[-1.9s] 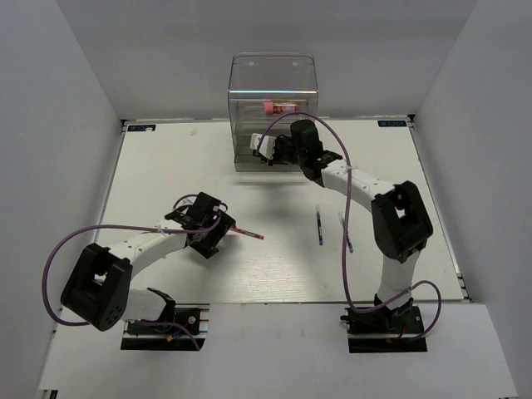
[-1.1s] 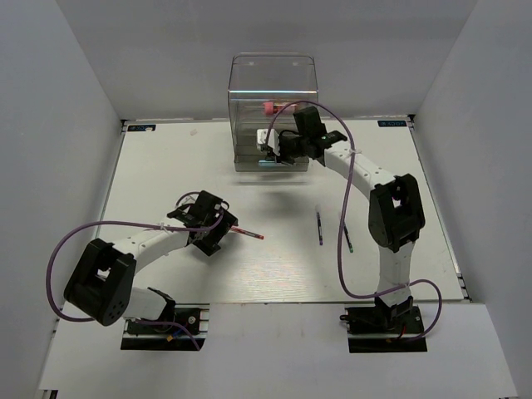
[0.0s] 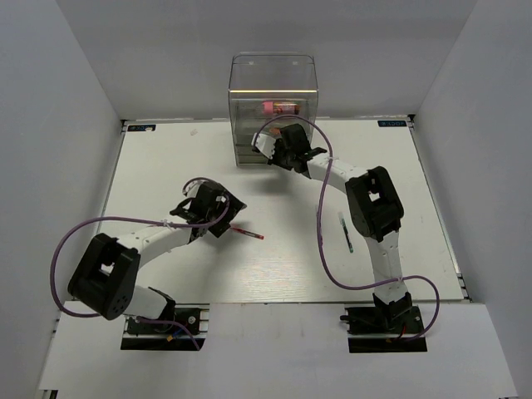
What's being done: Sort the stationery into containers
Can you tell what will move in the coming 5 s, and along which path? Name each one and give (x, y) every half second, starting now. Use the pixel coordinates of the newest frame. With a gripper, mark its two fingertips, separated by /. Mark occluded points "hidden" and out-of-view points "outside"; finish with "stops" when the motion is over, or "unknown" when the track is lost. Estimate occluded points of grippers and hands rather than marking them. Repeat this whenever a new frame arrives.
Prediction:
green pen: (346, 232) (346, 232) (346, 232) (346, 232) (346, 232) (346, 232) (346, 232) (346, 232) (346, 232) (345, 231) (337, 222)
clear pen drawer: (272, 149) (274, 146) (274, 146) (274, 146) (272, 145) (271, 144) (271, 151) (271, 160) stops
robot's left gripper: (229, 224)/(244, 206) (253, 192)/(261, 182) (267, 168)/(269, 161) (270, 159)/(272, 152) (269, 154)/(270, 151) (269, 150)/(269, 150) (267, 159)/(267, 159) (265, 176)/(269, 163) (258, 175)/(268, 157) (232, 211)/(242, 191) (223, 222)/(234, 200)
robot's right gripper: (280, 157)/(280, 157) (282, 153)/(282, 153) (301, 192)/(305, 184) (320, 197)/(326, 190) (324, 201)/(330, 194) (325, 205)/(331, 198) (322, 210)/(333, 198) (328, 211)/(338, 205) (340, 219)/(347, 215) (342, 232)/(349, 229) (338, 228)/(338, 228)

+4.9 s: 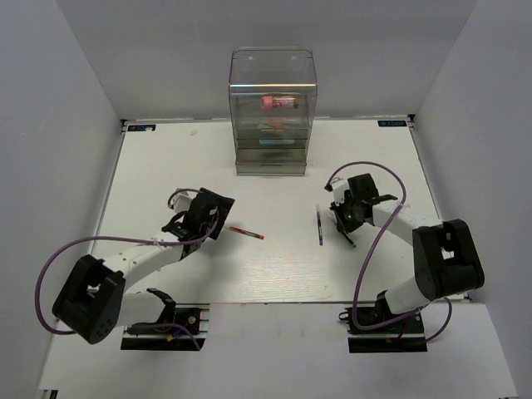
red pen: (244, 232) (244, 232) (244, 232) (244, 232) (250, 217) (262, 189) (274, 161) (275, 156) (275, 164) stops
green pen: (342, 230) (312, 169) (281, 157) stops
purple pen: (319, 225) (319, 225) (319, 225) (319, 225) (319, 225) (319, 225) (319, 225) (319, 225) (319, 225) (320, 225) (314, 208)
robot's left gripper: (222, 222)/(232, 200) (227, 234)/(241, 212) (231, 238)/(245, 216) (233, 239)/(243, 223) (242, 231)/(243, 229) (253, 208)/(254, 207) (271, 161)/(271, 159) (271, 157)/(271, 155) (269, 164)/(270, 149) (257, 171)/(263, 153) (234, 210)/(247, 193)
robot's right gripper: (339, 228)/(339, 228) (310, 167)/(310, 167) (279, 154)/(279, 154) (275, 158)/(276, 146) (287, 171)/(298, 148) (318, 196)/(318, 196) (320, 212)/(327, 206) (319, 213)/(328, 206) (318, 224)/(327, 217) (316, 225)/(323, 220) (318, 219)/(318, 219)

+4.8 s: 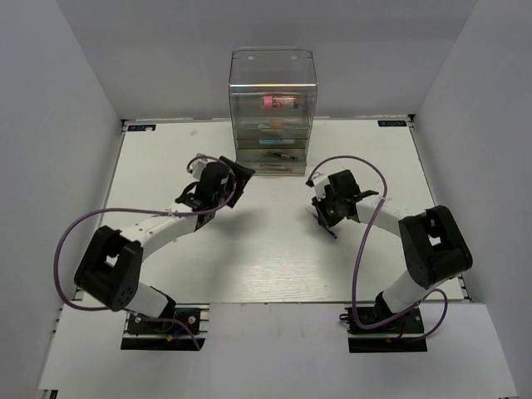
red pen: (274, 167) (274, 167) (274, 167) (274, 167) (274, 167) hidden hidden hidden (274, 153) stops
purple pen: (322, 223) (298, 179) (282, 156) hidden hidden hidden hidden hidden hidden hidden hidden
clear pen drawer: (271, 160) (271, 160) (271, 160) (271, 160) (271, 160) (272, 152) (272, 145) stops
robot's left gripper: (242, 190)/(253, 172) (230, 215)/(244, 199) (225, 225)/(240, 209) (224, 229)/(240, 213) (225, 230)/(241, 215) (225, 230)/(241, 215) (225, 230)/(241, 215) (225, 230)/(241, 214) (224, 220)/(243, 206) (224, 213)/(244, 202) unknown
robot's right gripper: (320, 222)/(320, 221) (295, 170)/(295, 170) (282, 156)/(283, 154) (278, 158)/(278, 158) (275, 180)/(275, 180) (278, 163)/(278, 163) (278, 156)/(278, 156) (282, 164)/(282, 164) (281, 174)/(295, 154) (307, 189)/(323, 178) unknown

